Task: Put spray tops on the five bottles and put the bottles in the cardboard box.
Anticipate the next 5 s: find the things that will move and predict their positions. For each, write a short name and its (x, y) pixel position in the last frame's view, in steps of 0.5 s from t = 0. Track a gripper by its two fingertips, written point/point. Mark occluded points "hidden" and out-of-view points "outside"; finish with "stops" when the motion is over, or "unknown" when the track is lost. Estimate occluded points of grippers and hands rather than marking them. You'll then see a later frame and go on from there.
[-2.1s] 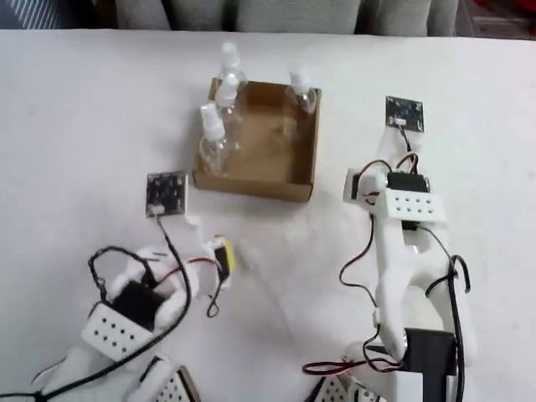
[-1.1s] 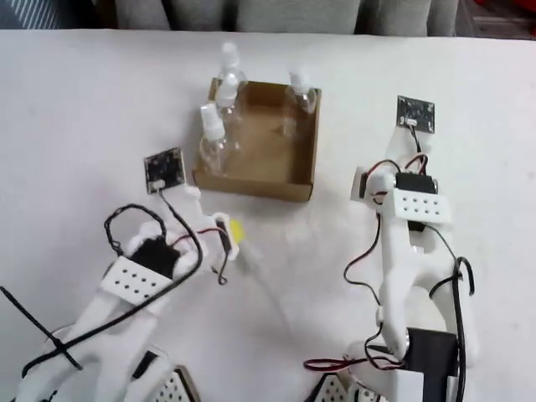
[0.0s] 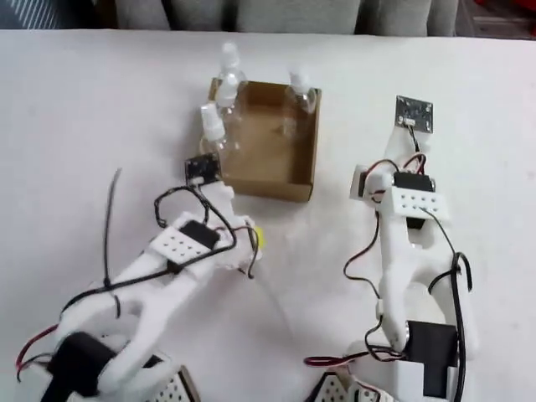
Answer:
white spray top with tube: (250, 260) (250, 260) hidden hidden hidden (206, 263) (201, 260) (196, 257) (192, 254) (189, 254) (186, 254)
left gripper: (232, 257)/(259, 240) (236, 262)/(265, 245) (235, 257)/(264, 254) (223, 250)/(254, 258) (208, 244)/(242, 255) (194, 238)/(231, 253) (191, 237)/(226, 251) (188, 235)/(221, 249) (185, 234)/(218, 248) stops

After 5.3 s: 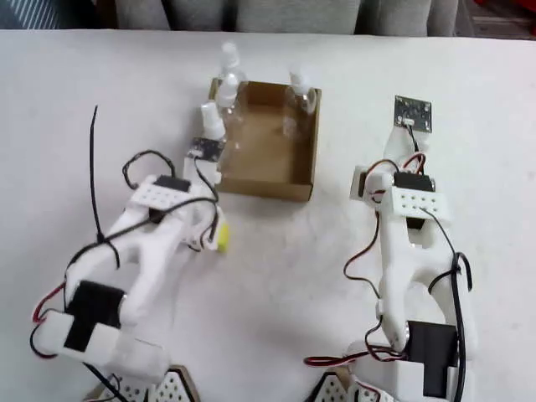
white spray top with tube: (184, 254) (183, 254) (171, 252) (146, 251) (130, 249) (130, 249) (134, 248) stops
left gripper: (181, 234)/(223, 248) (182, 234)/(215, 245) (169, 232)/(195, 239) (141, 230)/(165, 231) (122, 228)/(145, 226) (121, 228)/(145, 225) (126, 227)/(149, 226) (130, 226)/(153, 227) stops
right gripper: (385, 217)/(399, 218) (385, 217)/(399, 218) (385, 218)/(399, 218) (392, 230)/(406, 227) (400, 237)/(414, 231) (406, 241)/(419, 235) (408, 251)/(421, 245) (408, 255)/(425, 248) (401, 256)/(430, 245) (391, 256)/(432, 238) (387, 255)/(432, 233)

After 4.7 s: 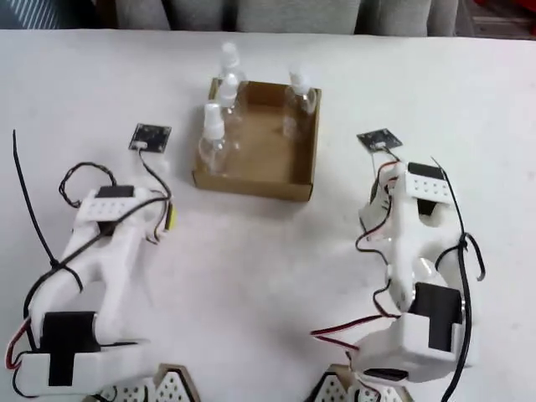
clear plastic bottle: (415, 260) (415, 260) (415, 260) (415, 260) (422, 256) (431, 250) (430, 249) (429, 249) (429, 245) (393, 223) (347, 183)
right gripper: (387, 255)/(431, 235) (386, 255)/(432, 232) (381, 254)/(430, 231) (373, 251)/(428, 233) (382, 244)/(436, 238) (395, 236)/(447, 245) (395, 239)/(444, 245) (394, 241)/(441, 245) (394, 233)/(443, 242) (378, 213)/(416, 216) (329, 181)/(370, 168)

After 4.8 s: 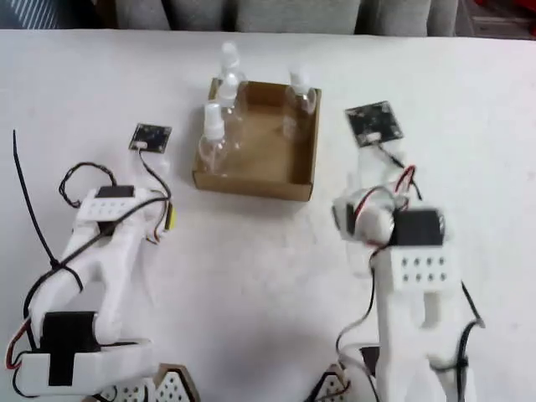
white spray top with tube: (137, 248) (137, 248) (137, 248) (137, 248) hidden (177, 115) (166, 105) (157, 100) (174, 101) (195, 113) (196, 122)
clear plastic bottle: (363, 205) (324, 151) (296, 176) (267, 201) (259, 213) (255, 223) (244, 236) (230, 249) (223, 256) stops
left gripper: (131, 226)/(154, 228) (131, 226)/(154, 228) (131, 226)/(154, 228) (131, 226)/(154, 228) (130, 167)/(156, 167) (156, 111)/(187, 119) (148, 92)/(184, 99) (137, 88)/(176, 93) (156, 88)/(193, 94) (179, 101)/(213, 108) (181, 113)/(214, 120)
right gripper: (349, 203)/(387, 195) (299, 147)/(343, 128) (269, 171)/(310, 152) (240, 195)/(277, 176) (231, 207)/(267, 187) (226, 221)/(262, 198) (214, 237)/(248, 212) (201, 253)/(232, 224) (196, 261)/(225, 231) stops

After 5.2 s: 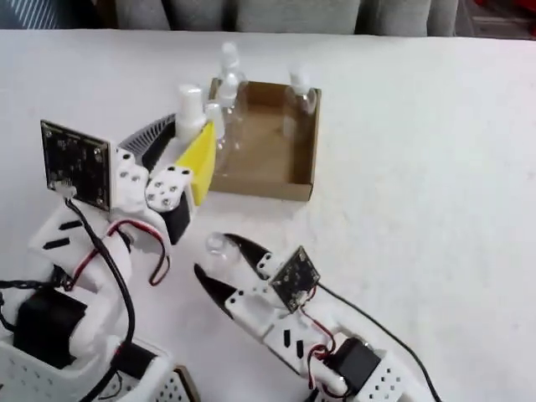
white spray top with tube: (193, 123) (198, 136) (202, 146) (207, 155) (203, 156) (193, 152) (187, 148) (197, 141) (200, 143) (199, 159) (198, 183)
left gripper: (178, 114)/(211, 121) (182, 126)/(215, 132) (188, 138)/(221, 142) (193, 149)/(226, 152) (188, 151)/(222, 154) (177, 145)/(211, 151) (170, 138)/(205, 148) (181, 132)/(215, 140) (186, 134)/(218, 142) (185, 151)/(216, 158) (185, 175)/(215, 182)

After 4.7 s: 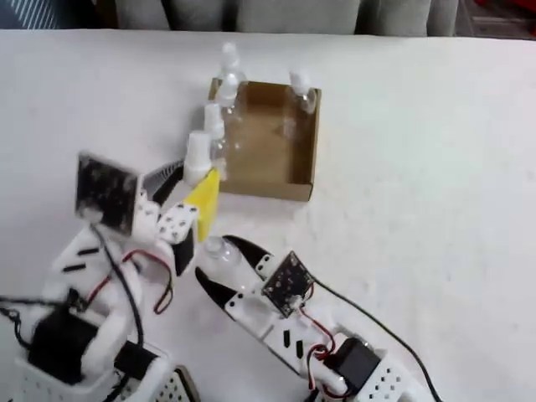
white spray top with tube: (199, 168) (198, 193) (212, 212) (214, 219) (213, 229) (212, 238) (216, 239) (218, 235) (244, 214) (288, 181) (315, 162)
clear plastic bottle: (223, 259) (223, 259) (223, 259) (223, 259) (224, 259) (225, 259) (232, 258) (236, 257) (255, 235) (286, 197) (305, 175)
left gripper: (185, 160)/(215, 168) (184, 184)/(214, 191) (199, 203)/(229, 211) (202, 213)/(230, 221) (205, 217)/(243, 231) (208, 222)/(255, 241) (198, 223)/(248, 246) (181, 229)/(231, 259) (167, 228)/(207, 253) (156, 220)/(177, 229) (149, 214)/(159, 215)
right gripper: (197, 266)/(223, 235) (197, 267)/(223, 236) (197, 267)/(223, 235) (197, 267)/(223, 235) (197, 267)/(223, 235) (197, 266)/(223, 235) (200, 262)/(228, 233) (203, 259)/(232, 230) (225, 234)/(260, 211) (260, 194)/(304, 180) (281, 169)/(331, 161)

